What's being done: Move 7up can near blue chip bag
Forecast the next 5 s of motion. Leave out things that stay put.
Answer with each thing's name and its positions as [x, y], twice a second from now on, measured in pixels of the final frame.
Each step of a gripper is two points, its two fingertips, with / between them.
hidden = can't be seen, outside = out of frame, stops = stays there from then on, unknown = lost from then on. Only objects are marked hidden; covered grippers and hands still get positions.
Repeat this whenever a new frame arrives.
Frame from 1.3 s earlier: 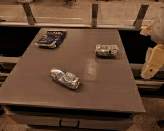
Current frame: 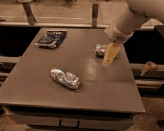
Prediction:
silver and green 7up can: [107, 51] [107, 51] [107, 51] [106, 50] [101, 49] [96, 45] [91, 43] [82, 33] [79, 30] [72, 31] [60, 28]
robot gripper: [106, 65]/[105, 31] [100, 61]/[101, 33] [99, 58]/[101, 38] [97, 56]/[98, 43] [93, 56]/[93, 43] [88, 51]/[87, 38] [82, 49]/[80, 35] [73, 39]/[73, 23] [70, 35]/[71, 18] [62, 34]/[64, 19] [50, 30]/[54, 16]

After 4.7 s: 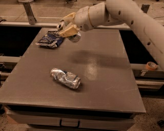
silver and green 7up can: [69, 31] [59, 28] [54, 26] [48, 27] [50, 31] [53, 36] [55, 39] [57, 40] [60, 41] stops
robot gripper: [59, 34]/[62, 19] [49, 29]/[53, 15] [43, 26]/[48, 13] [37, 27]/[43, 14] [39, 31]/[45, 19] [43, 36]/[49, 24] [45, 39]/[52, 28] [46, 40]/[55, 28] [46, 45]/[60, 26] [52, 48]/[71, 24] [64, 45]/[84, 20]

